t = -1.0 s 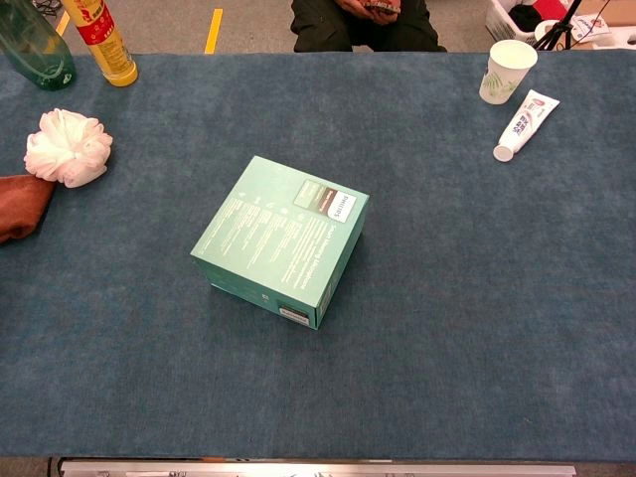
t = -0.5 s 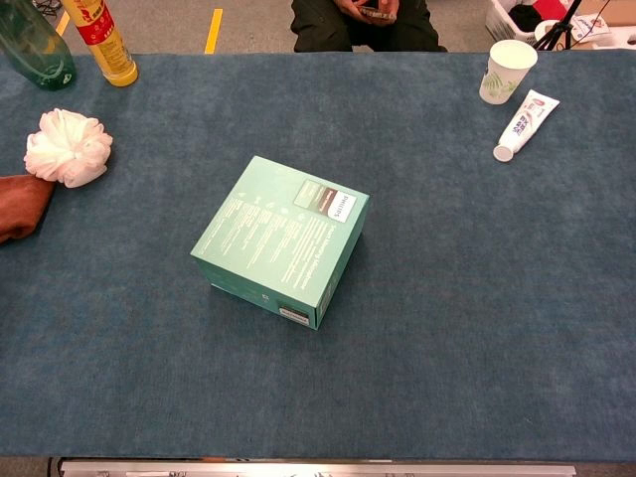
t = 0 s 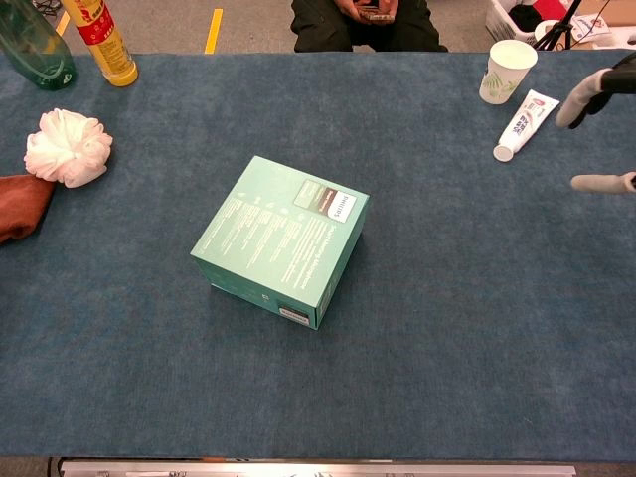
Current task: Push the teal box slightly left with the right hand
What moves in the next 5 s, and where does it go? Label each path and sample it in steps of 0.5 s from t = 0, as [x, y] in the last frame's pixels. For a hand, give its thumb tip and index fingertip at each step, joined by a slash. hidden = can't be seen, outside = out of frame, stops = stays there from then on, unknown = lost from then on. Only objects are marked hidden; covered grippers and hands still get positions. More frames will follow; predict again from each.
teal Philips box: [283, 241] [283, 241] [283, 241] [283, 241] [279, 246] [278, 247] [271, 252] stops
left robot hand: outside outside outside outside outside outside outside outside outside [43, 265]/[81, 183] [74, 239]/[100, 143]
right robot hand: [573, 183]/[559, 124] [471, 214]/[444, 166] [427, 220]/[385, 162] [400, 232]/[357, 182] [385, 251]/[341, 195] [389, 246]/[345, 196] [387, 251]/[340, 203] [394, 220]/[339, 160] [457, 130]/[415, 51] [547, 120]/[516, 39] [601, 126]/[580, 49]

